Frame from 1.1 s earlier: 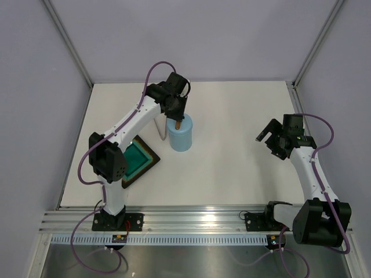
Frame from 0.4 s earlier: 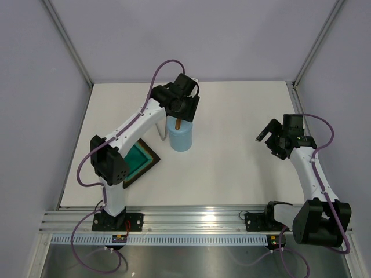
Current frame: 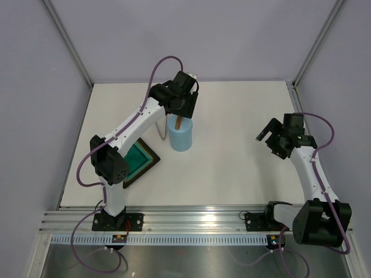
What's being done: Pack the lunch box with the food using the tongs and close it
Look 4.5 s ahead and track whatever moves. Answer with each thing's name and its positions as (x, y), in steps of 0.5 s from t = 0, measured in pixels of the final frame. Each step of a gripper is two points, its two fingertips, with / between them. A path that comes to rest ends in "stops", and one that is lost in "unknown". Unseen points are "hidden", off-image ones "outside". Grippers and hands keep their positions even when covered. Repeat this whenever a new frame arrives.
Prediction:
robot's left gripper: (176, 111)/(189, 115) (178, 116)/(189, 119) (171, 107)/(184, 110) (169, 122)/(180, 124) (170, 107)/(182, 108) (171, 118)/(181, 119) (172, 106)/(184, 107) (171, 121)/(182, 123) (173, 114)/(185, 116) (173, 118)/(185, 121)

